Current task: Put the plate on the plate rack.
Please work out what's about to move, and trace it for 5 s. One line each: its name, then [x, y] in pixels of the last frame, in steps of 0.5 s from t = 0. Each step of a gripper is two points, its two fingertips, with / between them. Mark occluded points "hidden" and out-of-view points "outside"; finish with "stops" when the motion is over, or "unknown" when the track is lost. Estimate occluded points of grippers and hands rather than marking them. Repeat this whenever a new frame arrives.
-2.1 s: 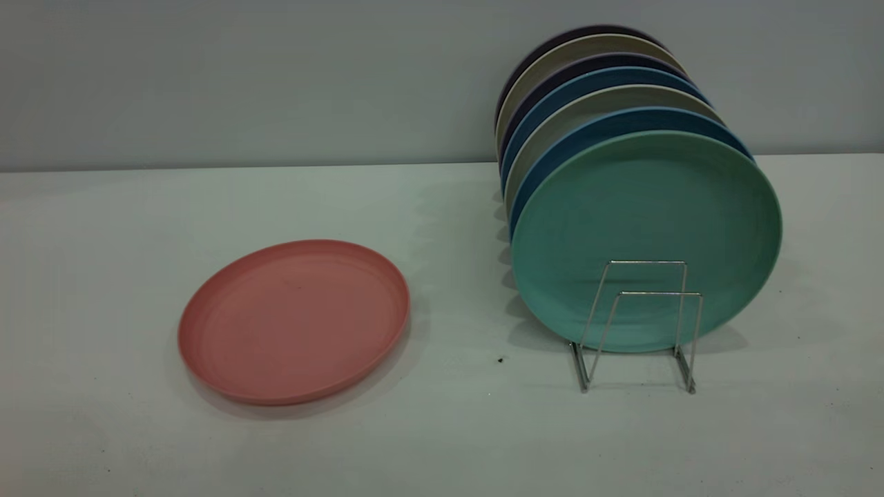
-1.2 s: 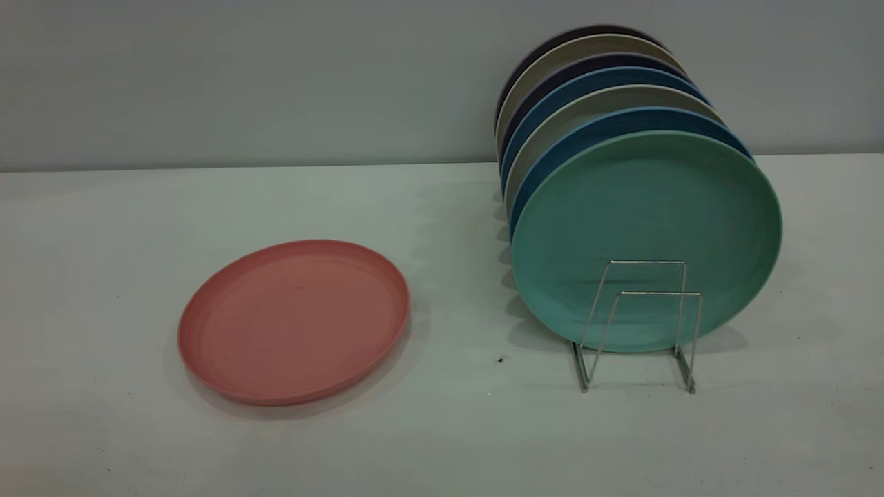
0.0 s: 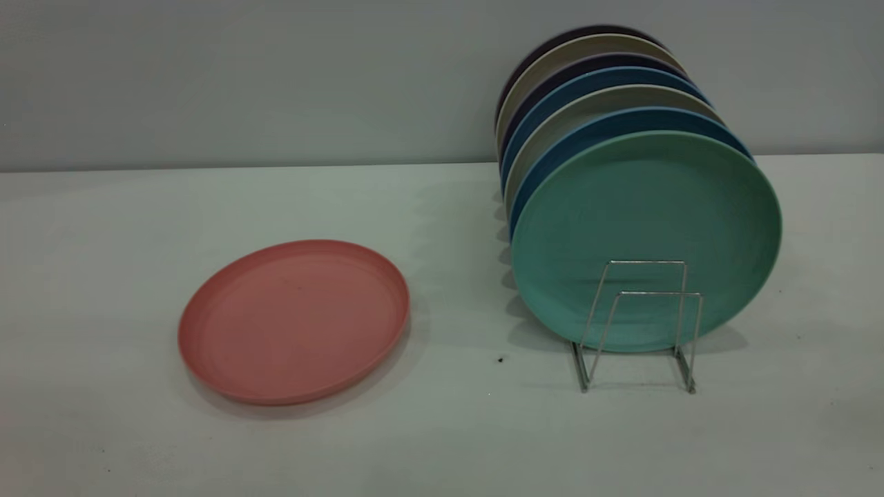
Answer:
pink plate: [294, 322] [294, 322] [294, 322] [294, 322] [294, 322] [298, 323] [303, 324] [308, 326] [316, 299] [338, 214] [457, 215]
robot's left gripper: outside outside/[4, 248] [36, 238]/[62, 217] [121, 293]/[147, 278] [157, 310]/[185, 298] [179, 313]/[206, 301] [196, 326]/[221, 316] [210, 322]/[211, 321] [218, 294]/[219, 293] [222, 197]/[223, 196] [348, 193]/[348, 193]
robot's right gripper: outside outside outside [863, 235]/outside [862, 229]/outside [857, 220]/outside [858, 219]/outside [858, 219]/outside [853, 218]/outside [787, 171]/[815, 181] [742, 138]/[764, 155]

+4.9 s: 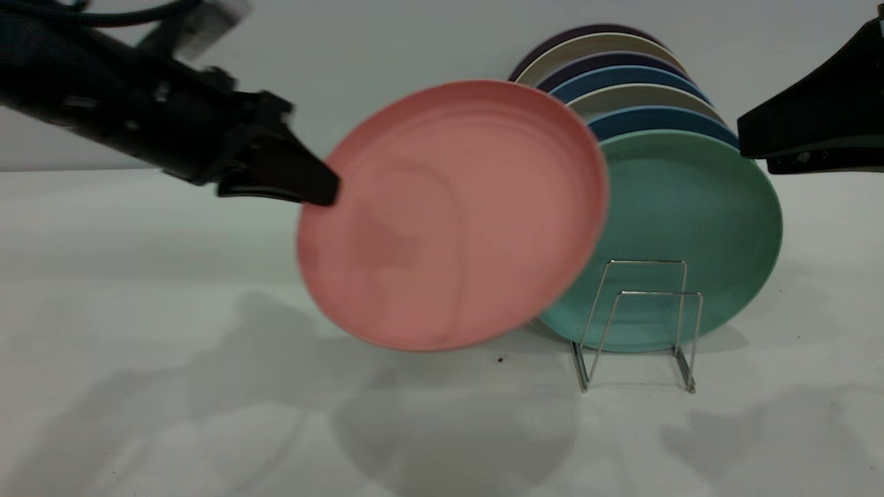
pink plate: [452, 215] [482, 216] [513, 217] [543, 218] [569, 225] [596, 252] [648, 202] [713, 152] [713, 146] [709, 147] [675, 194]
robot's left gripper: [332, 191]/[333, 191] [364, 192]/[365, 192] [395, 198]/[396, 198] [411, 194]/[412, 193] [437, 202]/[438, 202] [419, 173]/[434, 168] [365, 140]/[400, 125] stops
robot's right gripper: [746, 140]/[768, 156] [709, 175]/[727, 195] [681, 181]/[697, 202] [635, 224]/[657, 239] [643, 217]/[653, 223] [658, 231]/[667, 234] [708, 125]/[716, 121] [755, 91]/[759, 79] [748, 74]/[749, 59] [739, 89]/[740, 74] [688, 129]/[688, 115]

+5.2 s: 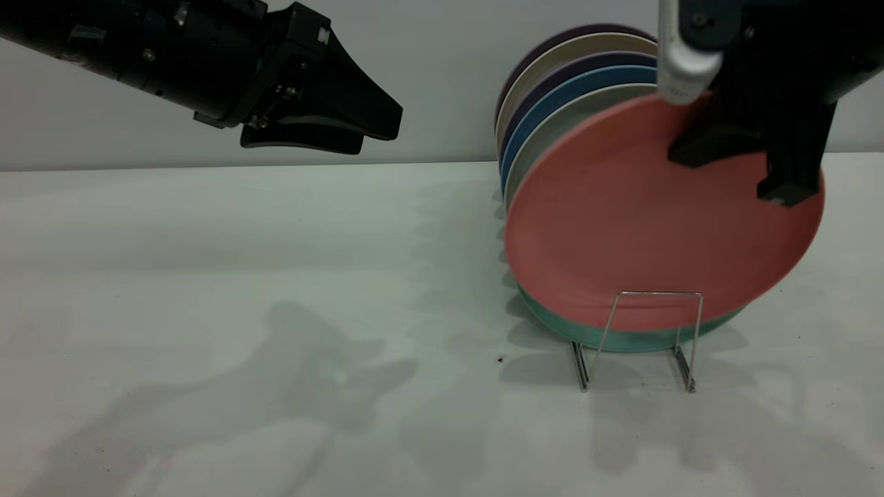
pink plate: [664, 210] [663, 238] [660, 264] stops
robot's left gripper: [366, 139]/[400, 123] [365, 138]/[400, 123] [365, 138]/[400, 123] [346, 70]/[381, 51] outside outside outside outside outside outside outside
robot's right gripper: [681, 155]/[681, 141] [678, 184]/[678, 170] [675, 214]/[672, 170] [705, 78]/[710, 20] outside outside outside outside outside outside outside

